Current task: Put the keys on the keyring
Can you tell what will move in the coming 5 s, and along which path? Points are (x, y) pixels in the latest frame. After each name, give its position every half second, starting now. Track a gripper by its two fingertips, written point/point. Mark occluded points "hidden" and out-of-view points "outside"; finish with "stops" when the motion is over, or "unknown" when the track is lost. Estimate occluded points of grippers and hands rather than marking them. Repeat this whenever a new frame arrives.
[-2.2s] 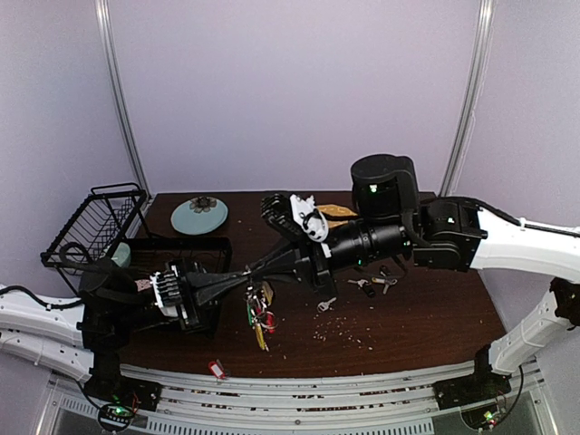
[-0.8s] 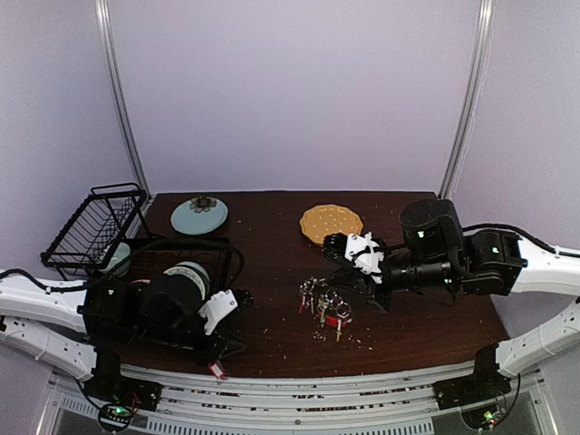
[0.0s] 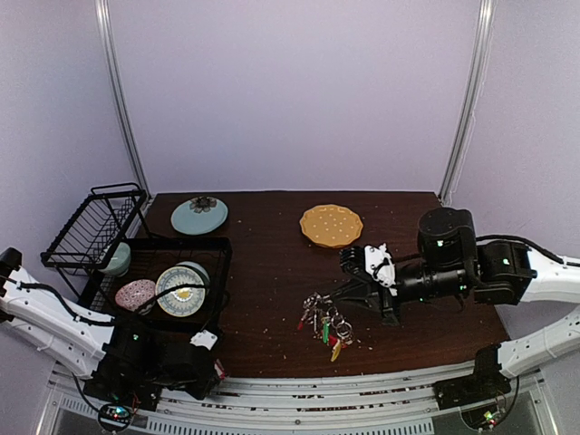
large keyring with red handle and tagged keys: (326, 323) (326, 324) (329, 324) (331, 324) (333, 324) (332, 327) (328, 329) (326, 330) (320, 330) (312, 331) (294, 327)
key with red tag: (217, 370) (217, 370) hidden hidden (229, 355) (227, 350) (227, 348) (239, 353) (259, 335) (278, 307) (285, 289)
left gripper: (220, 372)/(217, 381) (223, 372)/(220, 378) (223, 372)/(221, 377) (227, 365)/(223, 370) (233, 349)/(230, 354) (229, 348)/(227, 353) (227, 349)/(226, 353) (234, 351)/(232, 355) (253, 329)/(252, 333) (274, 297)/(273, 301) (284, 286)/(283, 290)
right gripper: (326, 295)/(328, 299) (325, 296)/(327, 300) (326, 299)/(328, 303) (328, 301)/(330, 305) (329, 300)/(331, 303) (328, 301)/(330, 305) (327, 302)/(329, 305) (328, 302)/(330, 306) (324, 303)/(326, 307) (317, 305)/(319, 309) (296, 297)/(298, 301)

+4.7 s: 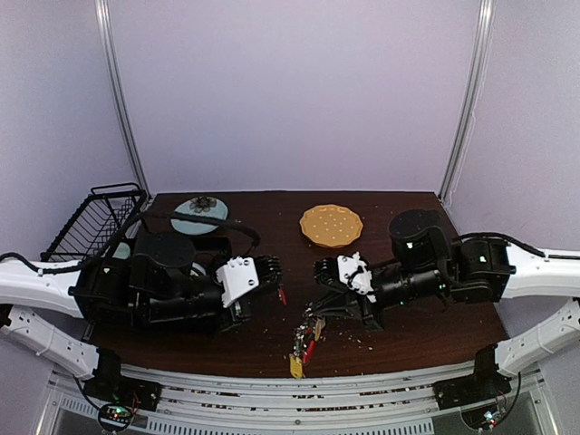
large keyring with red handle and tagged keys: (306, 339) (287, 321) (295, 318) (298, 315) (297, 310) (290, 302) (284, 290) (282, 287) (279, 290) stops
key with red tag: (281, 294) (287, 286) (292, 282) (289, 278) (286, 289) (282, 287) (274, 278) (273, 276) (270, 283) stops
left gripper: (279, 285)/(278, 289) (286, 286)/(285, 291) (287, 287)/(286, 292) (286, 290)/(285, 294) (284, 288)/(284, 293) (280, 278)/(280, 283) (259, 254)/(263, 266) (255, 249)/(260, 269) (264, 254)/(266, 269) (269, 258)/(269, 265) (270, 260)/(270, 264)
right gripper: (309, 308)/(311, 313) (289, 290)/(291, 295) (293, 285)/(294, 289) (294, 282)/(295, 286) (291, 277)/(293, 282) (283, 267)/(284, 272) (276, 258)/(277, 263) (275, 256)/(275, 260) (274, 256)/(275, 261) (274, 256)/(275, 261) (282, 253)/(281, 263)

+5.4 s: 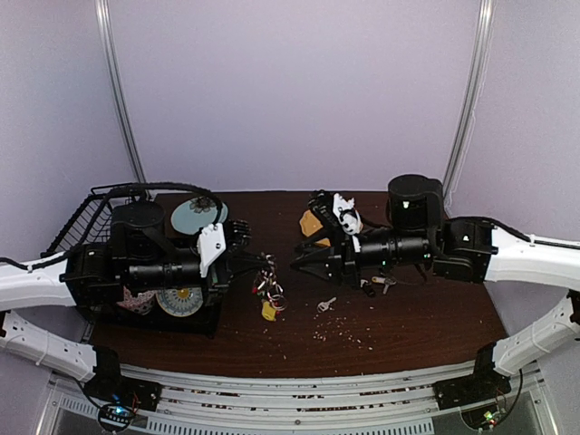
large keyring with red handle and tagged keys: (268, 286) (268, 290) (268, 292) (269, 288) (270, 283) (267, 274) (267, 269) (279, 283) (275, 284) (276, 268) (274, 255)
key with red tag: (262, 283) (260, 284) (264, 285) (269, 283) (272, 277) (269, 264) (264, 258) (271, 266) (273, 273) (277, 261) (276, 251)
left gripper: (268, 261)/(268, 265) (268, 262)/(268, 265) (268, 263)/(268, 266) (265, 262)/(265, 266) (261, 259)/(261, 264) (261, 254)/(261, 259) (259, 249)/(262, 261) (258, 251)/(262, 266) (272, 255)/(272, 260) (270, 245)/(270, 250) (259, 232)/(263, 247)
right gripper: (295, 247)/(290, 266) (275, 257)/(277, 269) (267, 260)/(270, 267) (265, 256)/(268, 261) (263, 250)/(264, 255) (260, 240)/(261, 244) (264, 236)/(265, 240) (275, 249)/(276, 253) (275, 251)/(276, 255) (271, 235)/(272, 239) (269, 222)/(269, 226)

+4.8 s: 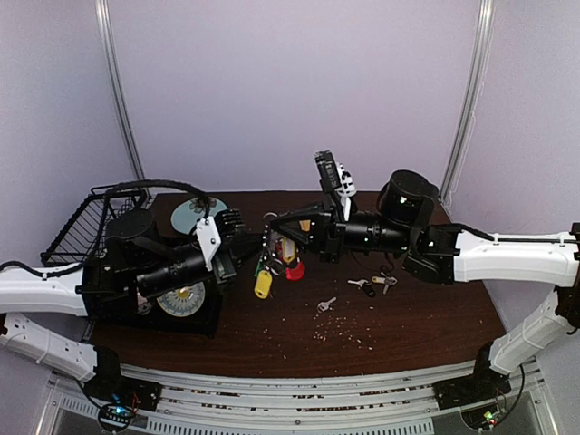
large keyring with red handle and tagged keys: (278, 256) (266, 255) (267, 265) (271, 266) (271, 270) (271, 270) (272, 282) (279, 310) (290, 329) (289, 329) (307, 331)
key with red tag: (279, 249) (268, 254) (268, 261) (271, 261) (272, 264) (272, 267) (268, 283) (265, 316) (276, 340) (276, 340) (296, 342)
left gripper: (267, 236)/(268, 241) (239, 225)/(251, 259) (235, 210)/(244, 226) (267, 236)/(268, 244) (270, 238)/(270, 243) (271, 241)/(271, 245) (269, 245)/(269, 250) (263, 258)/(263, 263) (256, 283)/(255, 288) (251, 297)/(250, 302) (247, 297)/(245, 302)
right gripper: (268, 222)/(269, 226) (269, 222)/(270, 226) (269, 234)/(270, 237) (269, 234)/(270, 239) (271, 236)/(272, 241) (271, 237)/(273, 245) (274, 231)/(276, 247) (282, 233)/(280, 253) (293, 271)/(289, 287) (297, 316)/(306, 332) (319, 321)/(329, 336)

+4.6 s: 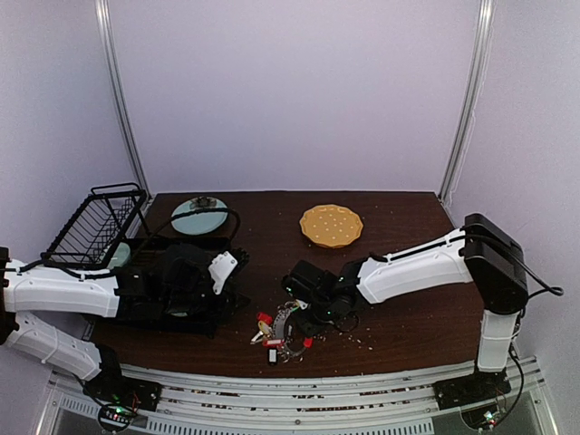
large keyring with red handle and tagged keys: (287, 329) (315, 332) (339, 332) (349, 332) (349, 332) (335, 337) (328, 339) (327, 339) (327, 339) (325, 337) (316, 328)
key with red tag: (274, 343) (305, 342) (335, 345) (347, 346) (347, 346) (333, 354) (326, 357) (325, 357) (324, 356) (321, 353) (314, 341)
left gripper: (250, 298)/(248, 304) (246, 295)/(244, 301) (243, 289)/(241, 294) (237, 264)/(235, 269) (238, 254)/(236, 260) (240, 256)/(238, 262) (242, 256)/(240, 261) (243, 256)/(241, 260) (242, 254)/(240, 259) (243, 254)/(241, 259) (247, 257)/(248, 268)
right gripper: (295, 320)/(304, 336) (329, 316)/(339, 331) (365, 289)/(370, 303) (374, 277)/(379, 290) (363, 306)/(372, 318) (347, 325)/(357, 336) (345, 340)/(349, 354) (348, 354)/(347, 369) (348, 360)/(345, 372) (342, 356)/(340, 366) (319, 318)/(322, 327)

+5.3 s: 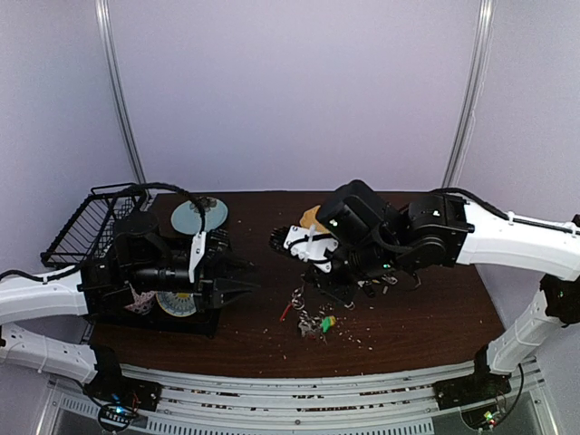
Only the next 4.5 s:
large keyring with red handle and tagged keys: (308, 317) (263, 314) (258, 303) (261, 311) (261, 311) (261, 310) (265, 319) (247, 313) (246, 325) (252, 318)
key with red tag: (312, 334) (273, 337) (260, 321) (264, 330) (265, 330) (263, 330) (269, 340) (253, 338) (250, 356) (252, 353)
left gripper: (254, 266)/(261, 287) (262, 269)/(262, 277) (258, 271)/(258, 277) (253, 274)/(252, 285) (253, 276)/(252, 287) (255, 277)/(255, 284) (252, 277)/(252, 283) (239, 283)/(239, 288) (233, 285)/(233, 291) (245, 280)/(244, 287)
right gripper: (303, 276)/(305, 281) (264, 272)/(266, 276) (258, 271)/(260, 276) (255, 274)/(257, 278) (254, 275)/(256, 280) (253, 275)/(255, 280) (251, 273)/(253, 280) (270, 257)/(271, 281) (307, 241)/(303, 273) (313, 239)/(308, 271)

